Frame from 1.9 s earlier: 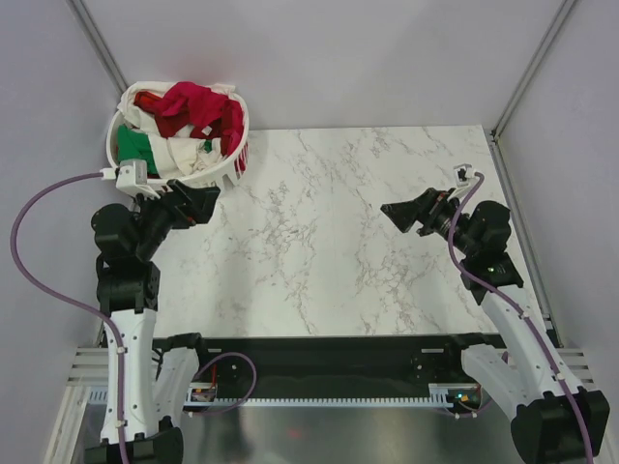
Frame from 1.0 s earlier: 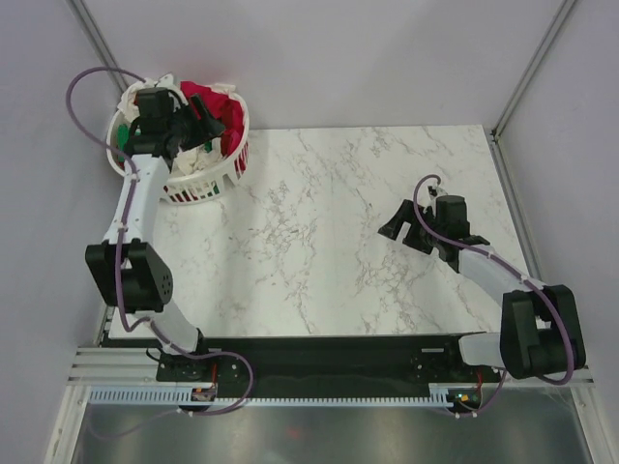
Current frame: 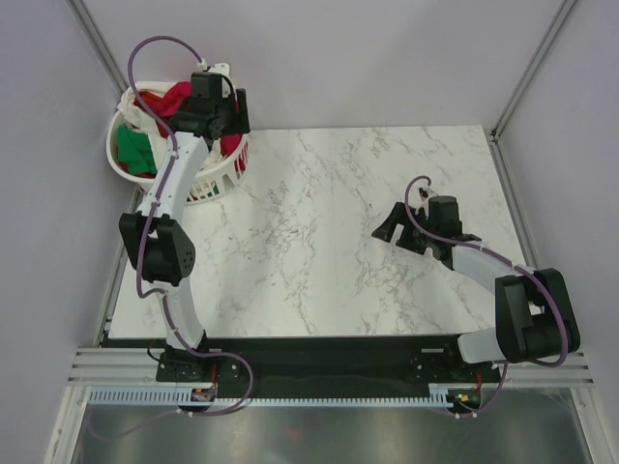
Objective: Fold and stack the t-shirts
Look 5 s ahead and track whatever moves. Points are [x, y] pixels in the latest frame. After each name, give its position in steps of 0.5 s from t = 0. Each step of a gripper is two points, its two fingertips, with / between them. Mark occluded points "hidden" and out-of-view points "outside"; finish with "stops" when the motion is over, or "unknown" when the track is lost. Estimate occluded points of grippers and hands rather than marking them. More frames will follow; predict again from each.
crimson t-shirt: [201, 112] [201, 112] [201, 112] [201, 112] [209, 113] [205, 114] [248, 172] [300, 244] [322, 261] stops
white laundry basket: [178, 145] [178, 145] [178, 145] [178, 145] [179, 146] [187, 155] [190, 160] [195, 161] stops
dark red t-shirt: [164, 116] [164, 116] [164, 116] [164, 116] [183, 123] [164, 143] [156, 174] [151, 188] [151, 188] [151, 188] [149, 181]
robot's left gripper: [223, 126]/[247, 124] [223, 128]/[248, 127] [225, 130]/[242, 130] [231, 135]/[236, 135] [233, 119]/[233, 119] outside outside [360, 165]/[370, 170] [181, 175]/[213, 161] [156, 249]/[172, 222] [174, 231]/[178, 221]
robot's right gripper: [373, 234]/[395, 242] [370, 236]/[393, 244] [370, 238]/[392, 246] [370, 238]/[392, 246] [370, 239]/[392, 247] [369, 237]/[391, 245] [367, 227]/[389, 232] [398, 193]/[426, 203] [396, 212]/[424, 221] [386, 224]/[413, 230] [378, 230]/[405, 236]

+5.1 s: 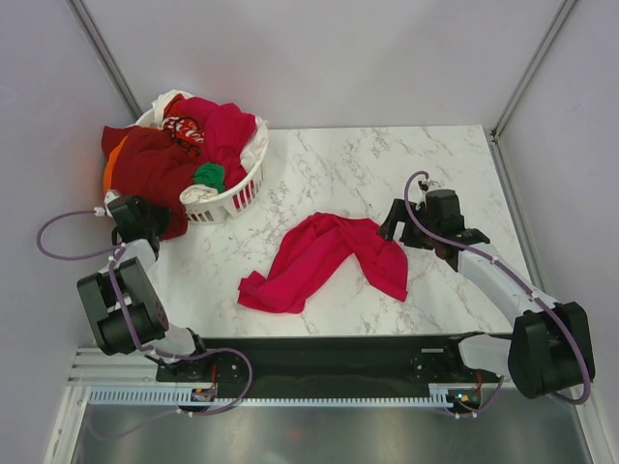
crimson t-shirt: [324, 261] [324, 261] [324, 261] [324, 261] [324, 261] [324, 261] [324, 261] [324, 261] [324, 261] [324, 261] [309, 257]
white laundry basket: [196, 160] [199, 155] [199, 156] [197, 155] [192, 152] [181, 147] stops
dark red t-shirt: [149, 180] [150, 155] [169, 159] [169, 153] [173, 154] [163, 151] stops
orange t-shirt: [115, 174] hidden [133, 161] [136, 163] [132, 161] [124, 160] stops
robot's left gripper: [170, 210]/[170, 210] [130, 108]/[130, 108] [221, 120]/[248, 109] [274, 126]/[303, 130] [267, 169]/[293, 171] [222, 128]/[249, 122] [253, 200]/[285, 199] [247, 270]/[275, 267] [244, 262]/[273, 259] stops
robot's right gripper: [378, 232]/[405, 237] [375, 234]/[402, 239] [379, 233]/[406, 237] [378, 236]/[406, 240] [388, 235]/[417, 239] [390, 239]/[420, 244] [364, 260]/[394, 259] [358, 265]/[385, 261] [360, 276]/[383, 270] [378, 281]/[378, 281] [350, 186]/[350, 186]

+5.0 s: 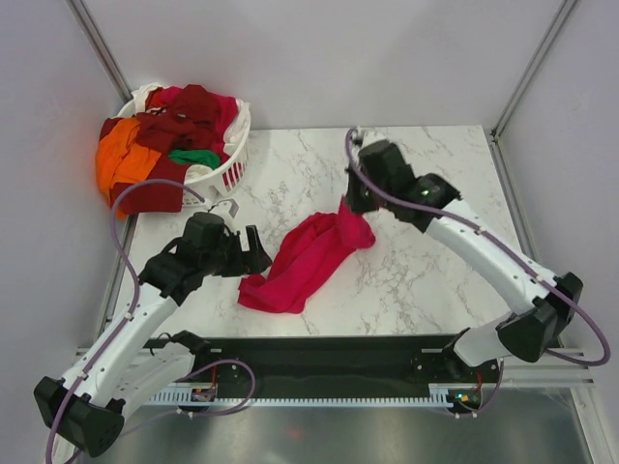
crimson t-shirt: [308, 257] [327, 256] [327, 256] [327, 256] [326, 254] [287, 233] [271, 242] [310, 242] [323, 241] stops
robot's left gripper: [241, 263]/[270, 260] [243, 264]/[272, 262] [264, 249]/[292, 249] [286, 222]/[308, 224] [305, 208]/[305, 208] [280, 158]/[280, 158] [296, 223]/[296, 223] [394, 196]/[394, 196] [370, 218]/[398, 218] [269, 197]/[299, 199] [231, 242]/[263, 245]
robot's right gripper: [348, 201]/[348, 201] [415, 239]/[445, 252] [400, 226]/[428, 238] [391, 234]/[420, 244] [391, 238]/[420, 246] [396, 243]/[426, 251] [371, 231]/[400, 233] [399, 226]/[431, 230] [382, 258]/[410, 264] [360, 279]/[386, 282] [353, 279]/[369, 280]

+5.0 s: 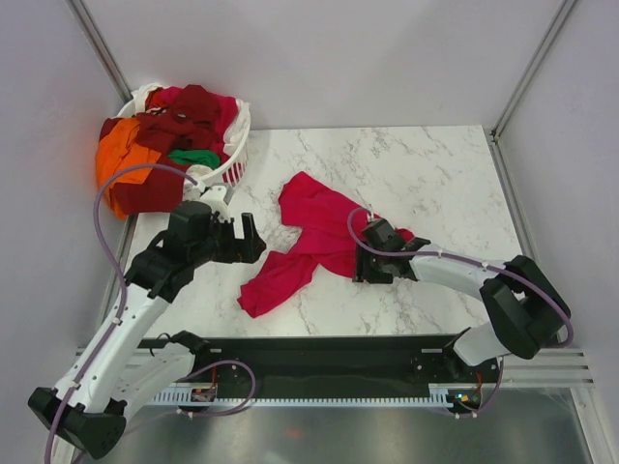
crimson t-shirt: [322, 242] [321, 241] [351, 221] [370, 223] [372, 226] [372, 226] [370, 225] [354, 202] [363, 199] [386, 218] [378, 223]
robot's left gripper: [232, 241]/[264, 244] [226, 246]/[259, 249] [224, 247]/[258, 249] [250, 258]/[281, 263] [317, 231]/[346, 237] [333, 236]/[350, 239] [333, 238]/[333, 238] [303, 173]/[303, 173] [151, 179]/[151, 179] [241, 212]/[241, 212] [245, 213]/[246, 213]
robot's right gripper: [353, 279]/[369, 280] [361, 273]/[362, 273] [436, 160]/[436, 160] [436, 237]/[436, 237] [431, 231]/[431, 231] [427, 231]/[427, 231] [426, 230]/[426, 230] [440, 178]/[440, 178] [581, 137]/[581, 137] [564, 124]/[564, 124] [519, 143]/[519, 143]

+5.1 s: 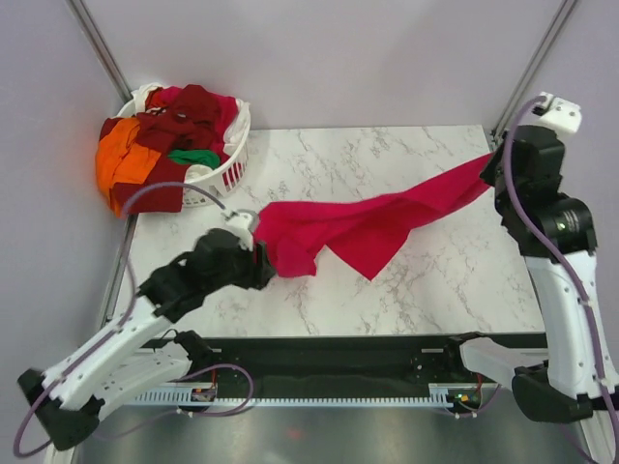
crimson t-shirt: [368, 221] [366, 235] [365, 235] [364, 236] [362, 233] [365, 225] [432, 255] [398, 277] [370, 252] [370, 244] [370, 243]
robot's left gripper: [258, 265]/[277, 271] [266, 252]/[299, 253] [280, 196]/[308, 195] [289, 206]/[312, 206] [303, 207]/[303, 207] [285, 163]/[285, 163] [187, 228]/[187, 228] [249, 178]/[249, 178] [243, 179]/[273, 177] [248, 196]/[279, 195] [255, 244]/[283, 240]
robot's right gripper: [500, 156]/[500, 156] [474, 167]/[474, 167] [457, 173]/[457, 173] [448, 176]/[448, 176] [447, 177]/[447, 177] [461, 149]/[461, 149] outside [535, 68]/[535, 68] [412, 163]/[441, 167] [427, 127]/[461, 136] [416, 169]/[438, 180]

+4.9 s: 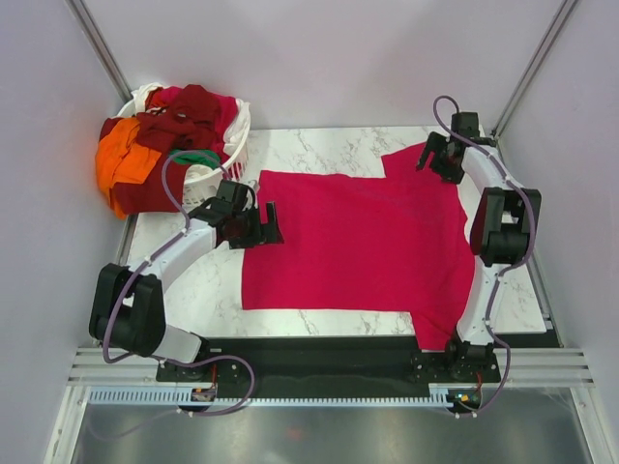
crimson t-shirt: [370, 244] [370, 243] [371, 242] [371, 242] [371, 242] [372, 239] [375, 227] stops
robot's left gripper: [254, 245]/[282, 240] [255, 239]/[282, 234] [251, 239]/[279, 234] [243, 256]/[271, 250] [253, 271]/[281, 268] [258, 272]/[286, 267] [281, 241]/[306, 232] [266, 237]/[292, 228] [243, 279]/[272, 269] [263, 270]/[267, 269] [268, 270]/[268, 270]
robot's right gripper: [417, 169]/[441, 179] [417, 158]/[437, 170] [427, 142]/[448, 156] [449, 128]/[475, 147] [435, 261]/[453, 289] [411, 269]/[430, 294] [403, 225]/[421, 247] [419, 217]/[446, 237] [421, 271]/[449, 291] [423, 275]/[451, 296] [415, 293]/[444, 311]

